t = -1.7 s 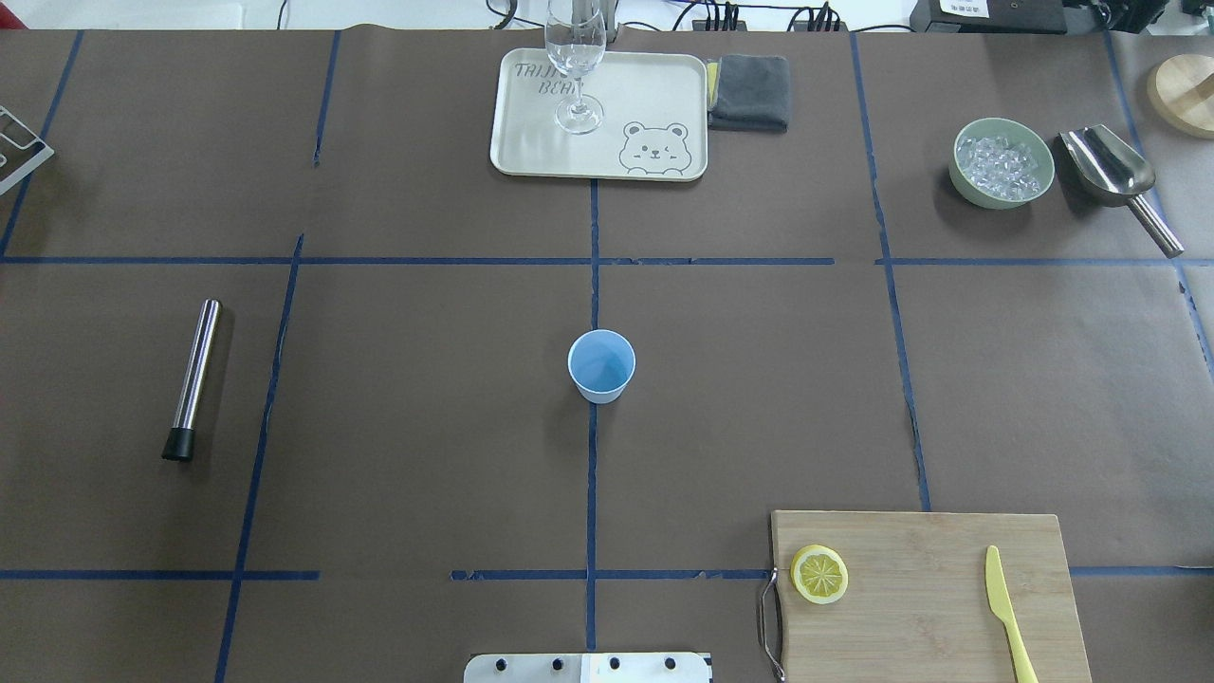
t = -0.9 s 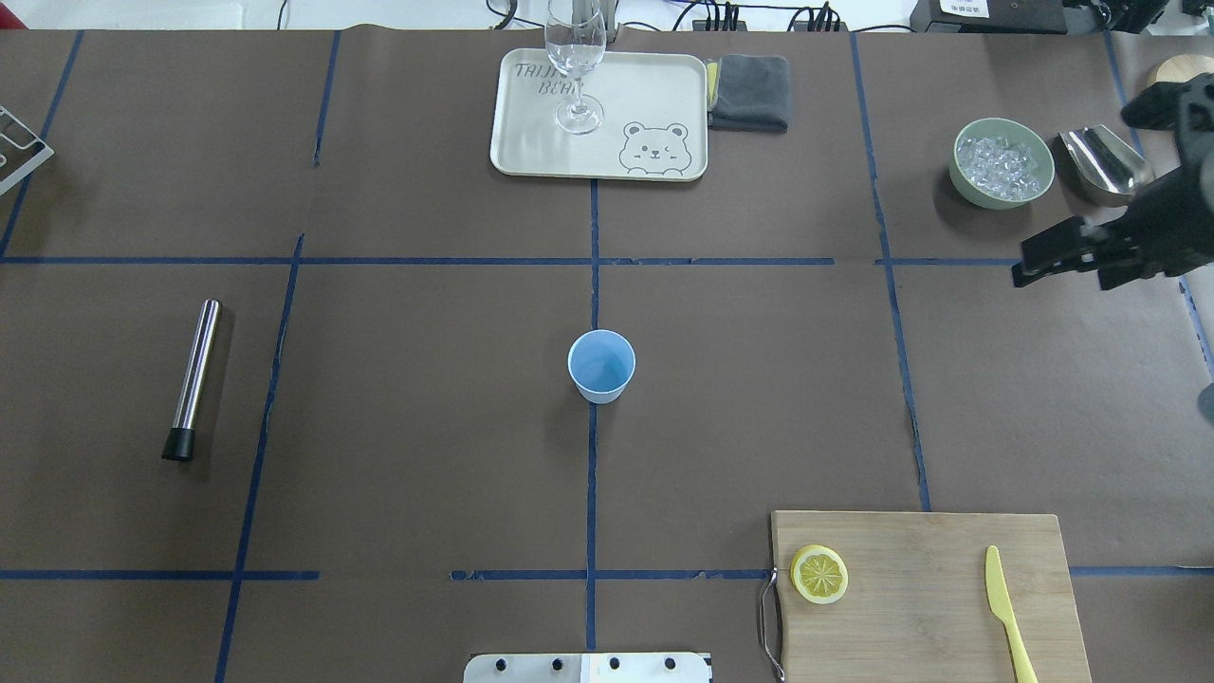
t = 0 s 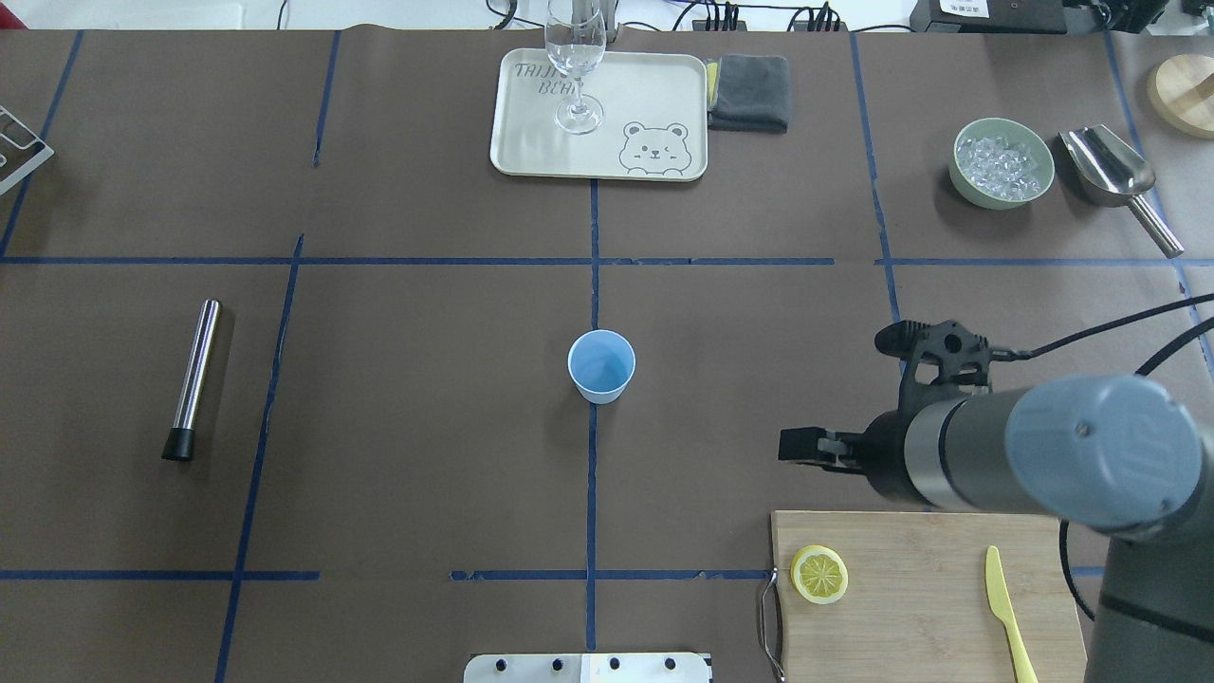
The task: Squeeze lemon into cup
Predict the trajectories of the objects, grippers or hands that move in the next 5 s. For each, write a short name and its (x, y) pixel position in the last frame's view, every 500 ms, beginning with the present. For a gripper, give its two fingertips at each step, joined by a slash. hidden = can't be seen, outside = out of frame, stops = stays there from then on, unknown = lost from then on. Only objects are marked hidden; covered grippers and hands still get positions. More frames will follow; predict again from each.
robot's right gripper: (791, 454)/(872, 468) (775, 521)/(854, 530) (789, 545)/(865, 550) (782, 558)/(857, 561) (781, 566)/(856, 568) (782, 569)/(857, 570) (782, 569)/(857, 571) (784, 569)/(849, 571) (787, 569)/(847, 570) stops

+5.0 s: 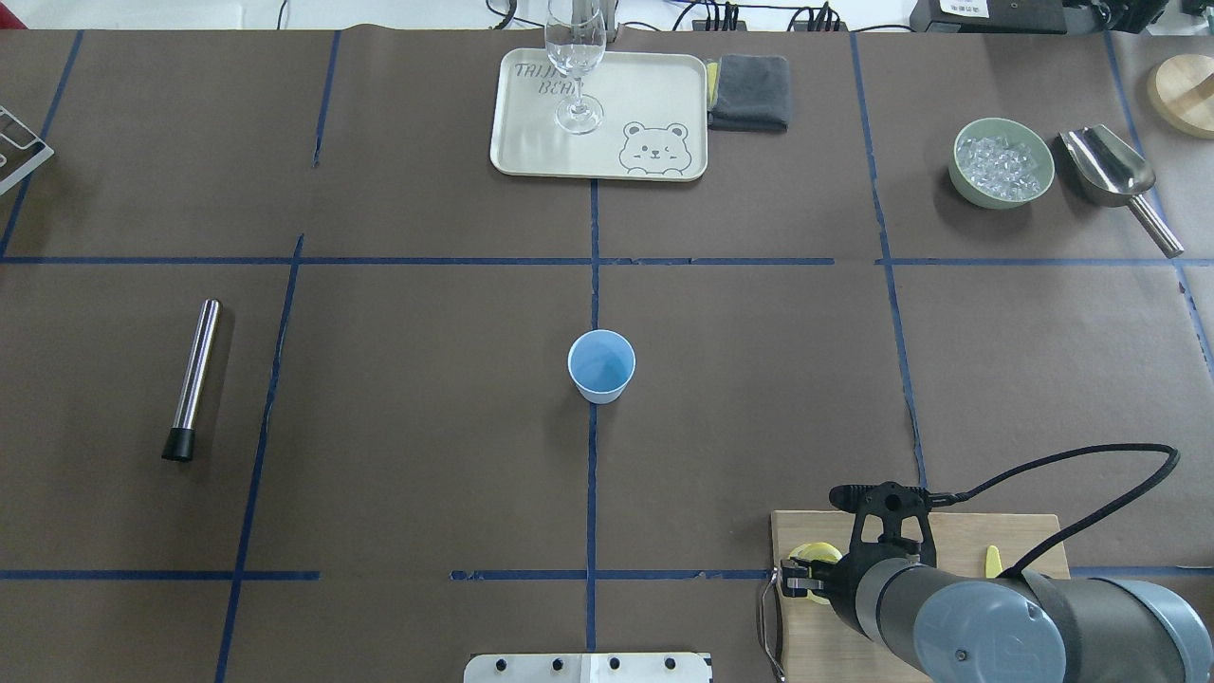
lemon slice: (818, 571) (820, 568) (829, 554) (836, 515) (763, 454) (672, 402) (616, 371) (578, 346) (590, 348) (597, 354) (600, 368)
robot's right gripper: (795, 566)/(838, 567) (795, 562)/(837, 563) (800, 549)/(843, 551) (819, 505)/(865, 511) (773, 441)/(823, 449) (644, 395)/(693, 402) (572, 363)/(617, 371) (560, 341)/(604, 350) (573, 345)/(616, 354) (576, 347)/(622, 356) (568, 344)/(631, 357)

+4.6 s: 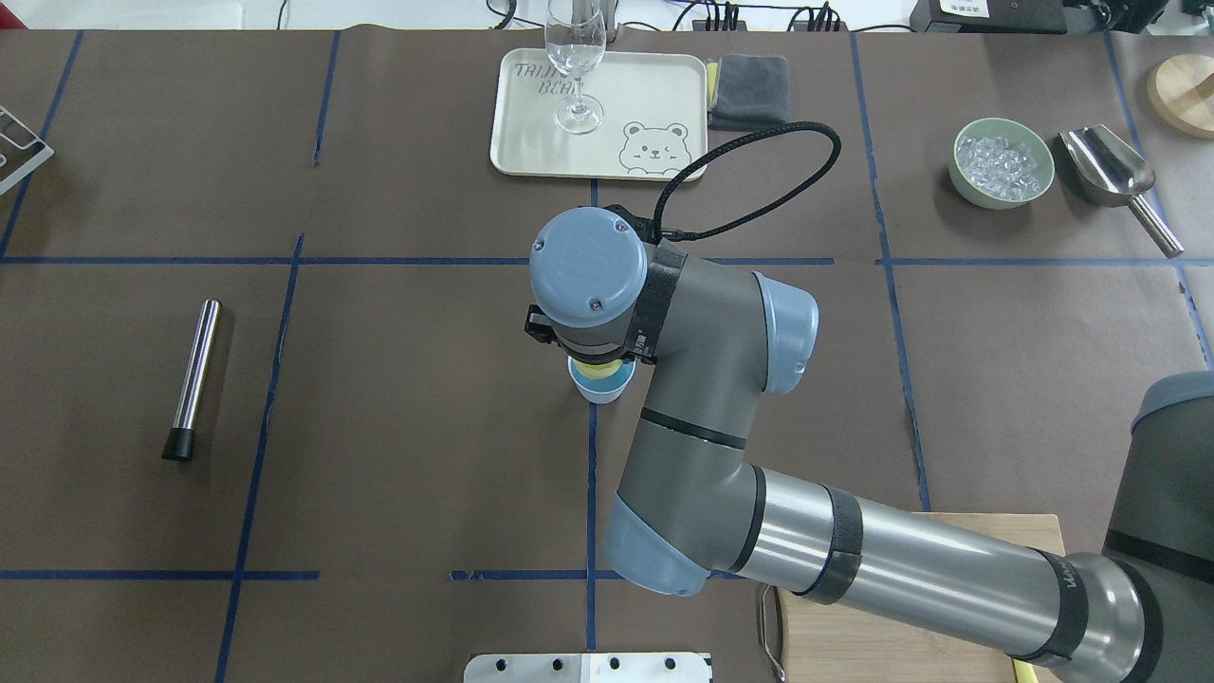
robot's left gripper: outside outside outside outside/(36, 205) (65, 235)/(142, 242) (136, 296)/(206, 303) (160, 326)/(226, 333) (168, 344)/(234, 351) (172, 350)/(238, 355) (176, 353)/(240, 359) (183, 356)/(237, 361)
robot's right gripper: (576, 347)/(623, 356) (566, 343)/(633, 356) (600, 313)/(677, 326) (729, 283)/(810, 284) (848, 261)/(930, 254) (976, 226)/(1054, 216) (1064, 228)/(1136, 213) (1118, 228)/(1183, 211) stops

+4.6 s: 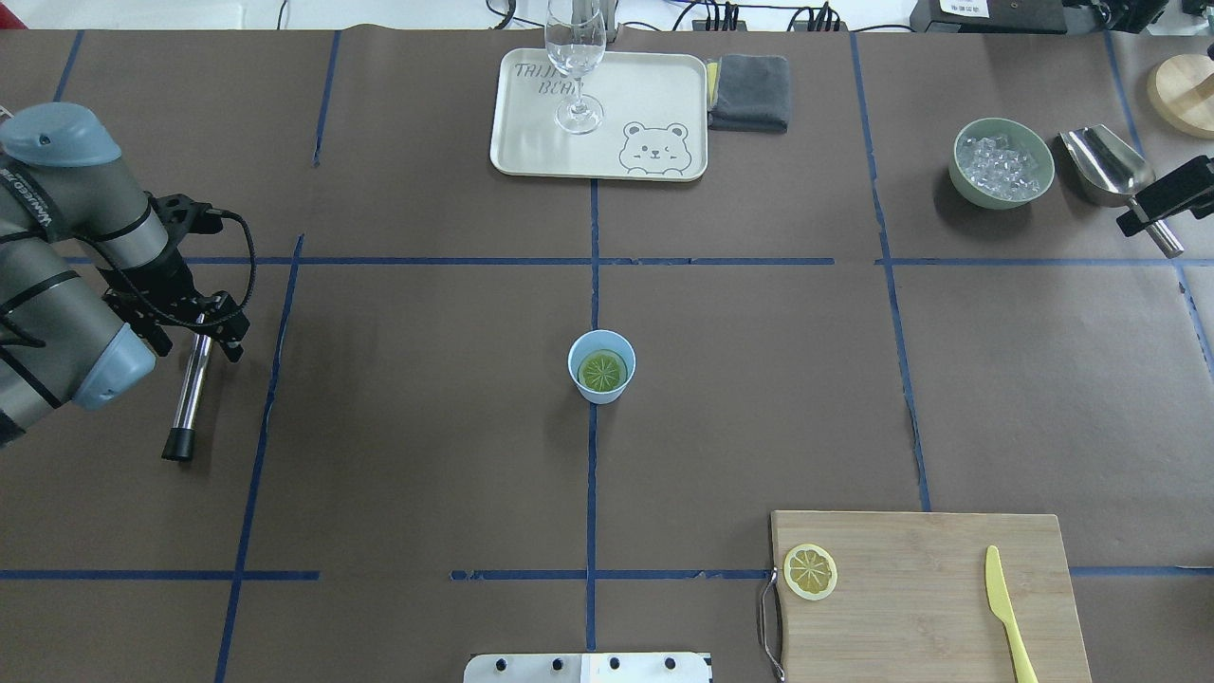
steel muddler with black tip: (194, 379) (193, 375) (192, 370) (241, 308) (291, 246) (354, 197) (480, 215) (543, 229) (563, 247) (579, 261) (582, 271)
robot's left gripper: (176, 354)/(240, 359) (188, 358)/(234, 362) (201, 343)/(221, 345) (205, 282)/(227, 287) (233, 192)/(258, 196) (339, 172)/(365, 173) (468, 182)/(494, 184) (537, 206)/(563, 207) (550, 227)/(576, 230) (565, 237)/(591, 240) (569, 247)/(594, 251)
robot's right gripper: (1124, 229)/(1189, 213) (1126, 229)/(1191, 212) (1127, 227)/(1192, 211) (1127, 222)/(1192, 205) (1134, 227)/(1201, 213) (1186, 242)/outside outside outside outside outside outside

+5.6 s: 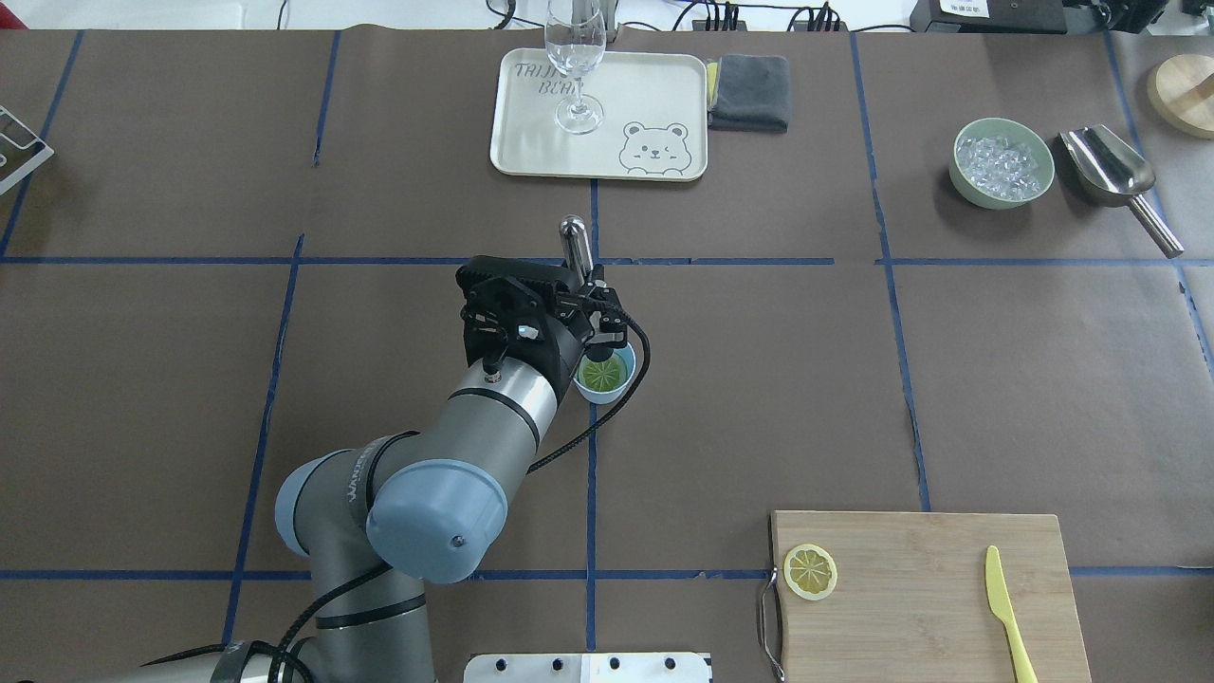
steel muddler with black tip: (586, 290) (593, 317) (597, 312) (593, 270) (567, 216) (496, 205) (383, 238) (297, 305) (235, 350) (179, 376) (142, 396)
robot's left gripper: (576, 275)/(601, 279) (581, 299)/(605, 303) (585, 294)/(609, 299) (584, 243)/(610, 249) (548, 182)/(574, 188) (453, 177)/(477, 183) (357, 214)/(382, 219) (278, 273)/(305, 275) (244, 330)/(271, 330) (183, 343)/(208, 347) (148, 372)/(173, 375)

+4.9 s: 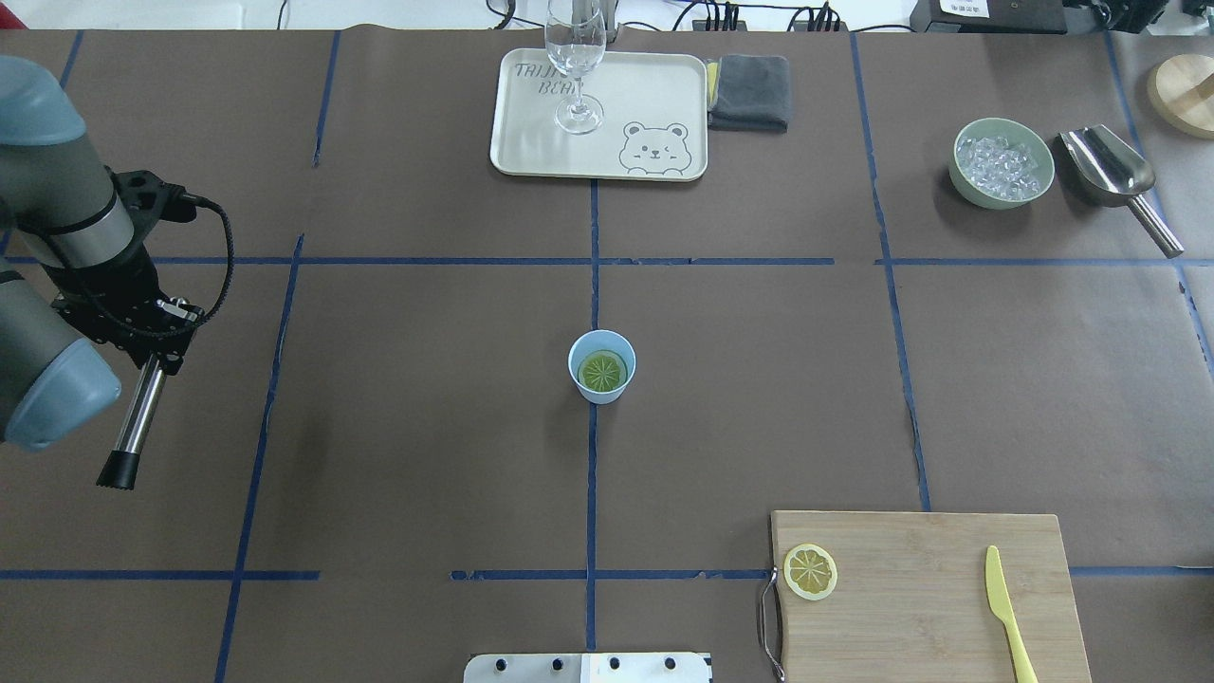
robot's left gripper: (155, 366)/(179, 369) (141, 374)/(164, 378) (136, 365)/(158, 368) (134, 364)/(157, 366) (137, 364)/(160, 367) (116, 354)/(180, 363) (109, 289)/(184, 294) (40, 195)/(117, 200) outside outside outside

